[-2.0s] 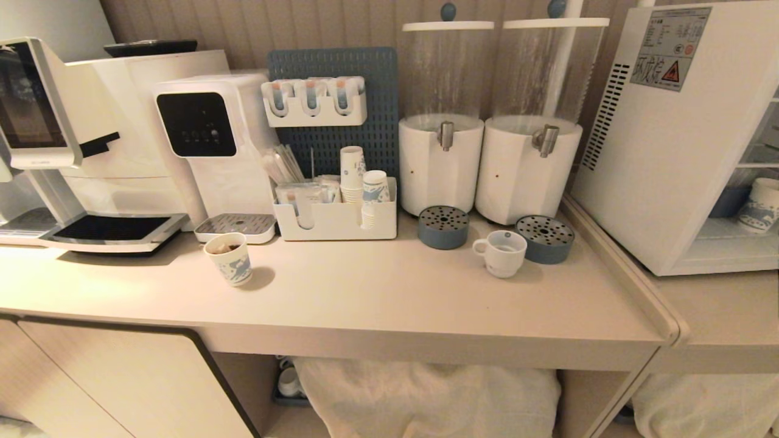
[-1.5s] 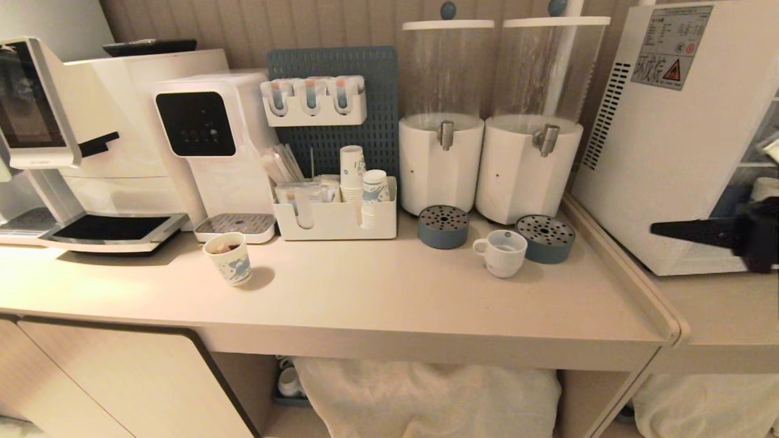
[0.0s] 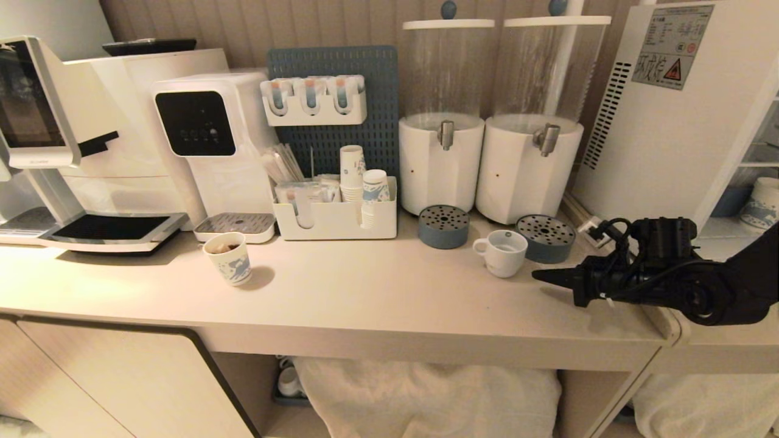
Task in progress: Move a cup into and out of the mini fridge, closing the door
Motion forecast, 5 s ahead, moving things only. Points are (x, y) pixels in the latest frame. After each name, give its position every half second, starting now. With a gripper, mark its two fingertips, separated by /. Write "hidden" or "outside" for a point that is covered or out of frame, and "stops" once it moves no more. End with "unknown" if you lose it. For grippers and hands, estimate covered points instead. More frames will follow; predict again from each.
robot's right gripper: (534, 282)/(535, 282) (536, 283)/(539, 281) (530, 281)/(545, 270) (507, 284)/(526, 268) (498, 291)/(518, 273) (494, 286)/(514, 269) (489, 276)/(512, 256) (481, 274)/(504, 254) (477, 270)/(501, 251) stops

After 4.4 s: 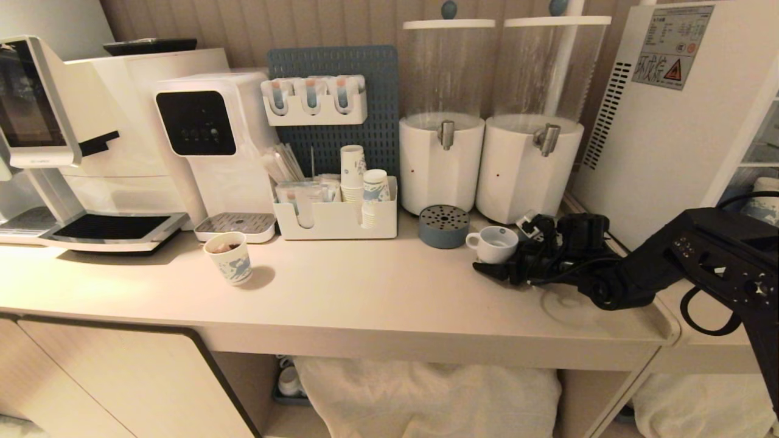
white ceramic mug: (494, 246) (495, 244) (495, 243) (498, 241) (507, 240) (578, 231) (662, 240) (748, 266) hidden hidden hidden
robot's right gripper: (477, 270)/(501, 250) (477, 265)/(502, 247) (477, 264)/(501, 246) (481, 262)/(499, 249) (487, 262)/(506, 248) (526, 254)/(545, 236) (653, 280)/(669, 249) (765, 316)/(757, 265) (771, 319)/(758, 265) (758, 328)/(758, 283) outside

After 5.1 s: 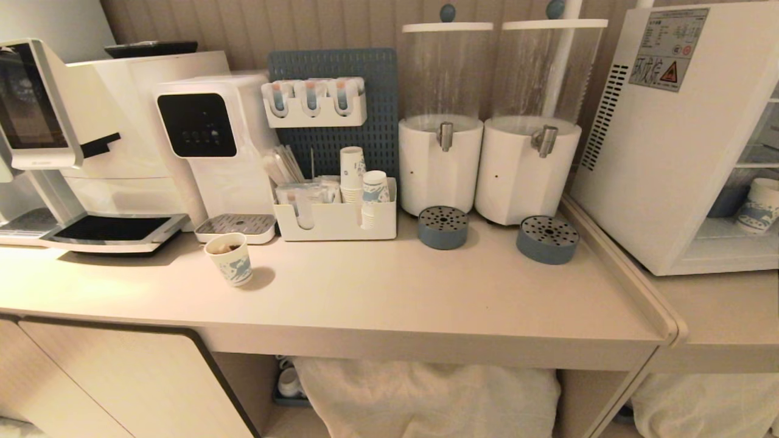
robot's right gripper: outside outside outside outside outside outside outside outside outside outside/(646, 283) outside

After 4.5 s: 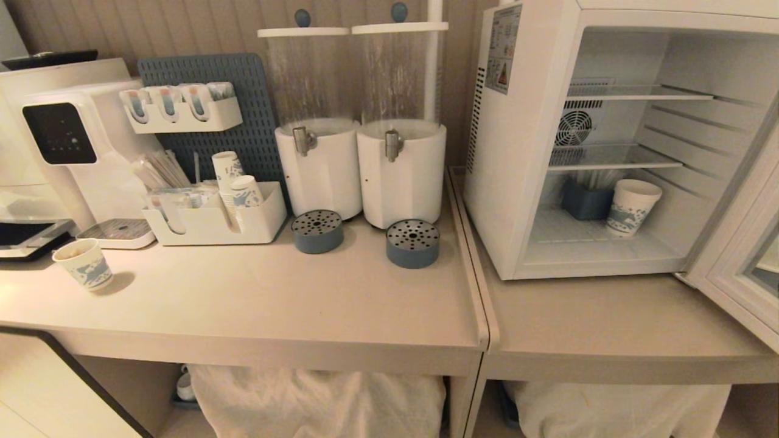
white ceramic mug: hidden hidden (655, 164) (626, 194) (598, 218) (584, 214) (569, 210) (555, 207) (548, 205) (543, 204) (542, 206)
robot's right gripper: outside outside (625, 187)/(664, 184) (569, 238)/(600, 235) (567, 242)/(597, 237) (555, 231)/(584, 225) (541, 230)/(568, 224) (530, 224)/(555, 220) (521, 223)/(545, 219) (513, 227)/(537, 224) (517, 235)/(539, 230)

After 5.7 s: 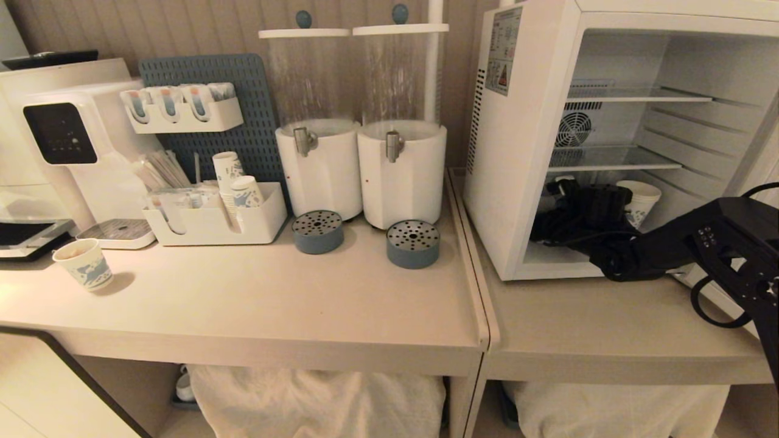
robot's right gripper: (517, 240)/(540, 235) (518, 242)/(540, 237) (521, 243)/(543, 239) (526, 246)/(548, 242) (525, 247)/(548, 243) (517, 247)/(544, 243) (518, 249)/(546, 244) (521, 253)/(549, 248) (522, 256)/(550, 251) (525, 260)/(554, 255) (534, 261)/(562, 256)

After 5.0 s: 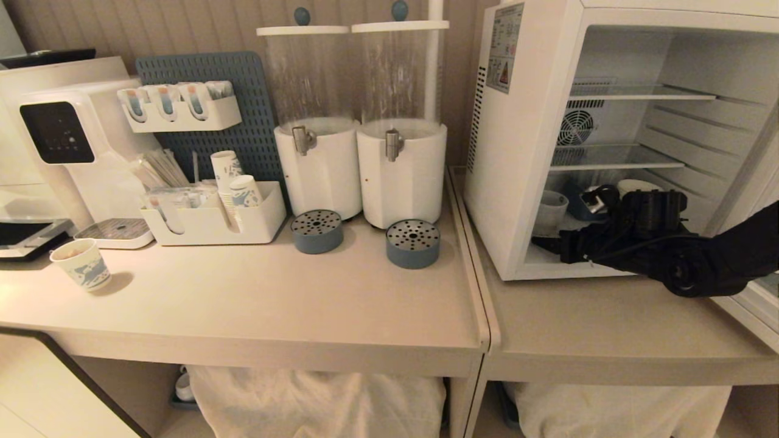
white ceramic mug: (547, 212) (547, 212) (547, 212) (547, 212) (547, 212) (547, 212) (547, 212) (547, 212) (544, 209) (535, 200) (526, 191)
robot's right gripper: (534, 261)/(562, 256) (554, 272)/(588, 264) (624, 270)/(631, 268) (746, 300)/(747, 299) (777, 310)/(777, 309) outside outside outside outside stops

